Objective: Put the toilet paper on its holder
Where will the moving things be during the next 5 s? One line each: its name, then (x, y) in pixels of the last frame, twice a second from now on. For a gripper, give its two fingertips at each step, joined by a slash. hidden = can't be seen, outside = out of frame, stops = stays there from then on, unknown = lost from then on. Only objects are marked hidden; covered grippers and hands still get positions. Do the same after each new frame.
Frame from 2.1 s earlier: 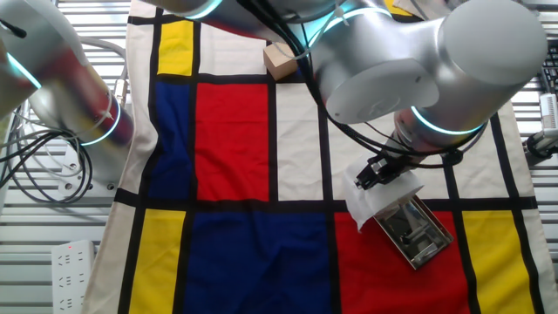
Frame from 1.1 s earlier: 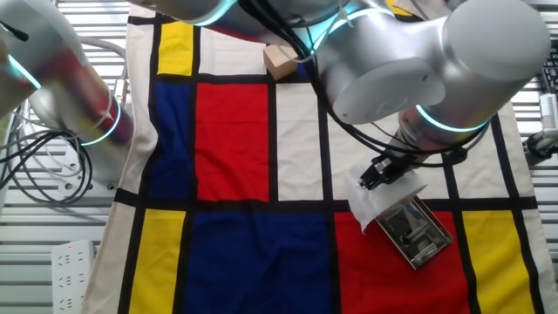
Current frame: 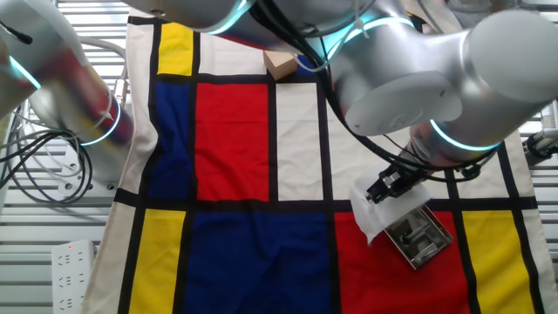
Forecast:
white toilet paper: (389, 200) (394, 203) (395, 208) (398, 211) (400, 214) (403, 217) (405, 221) (407, 224) (410, 226) stops
gripper: (377, 198)/(411, 177) (382, 202)/(416, 181) (383, 208)/(417, 187) (387, 212)/(420, 189) (390, 215)/(422, 192) (392, 218)/(424, 195) (392, 222)/(424, 198) (396, 226)/(427, 201) (398, 227)/(429, 202) stops

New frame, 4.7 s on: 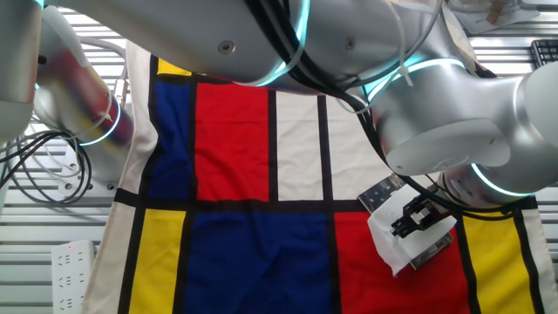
gripper: (399, 229)/(430, 203) (400, 230)/(430, 204) (399, 230)/(430, 205) (401, 231)/(431, 204) (401, 231)/(430, 204) (400, 231)/(433, 202) (398, 232)/(435, 201) (401, 226)/(439, 196) (394, 208)/(442, 190) (380, 184)/(435, 189) (375, 159)/(413, 183)

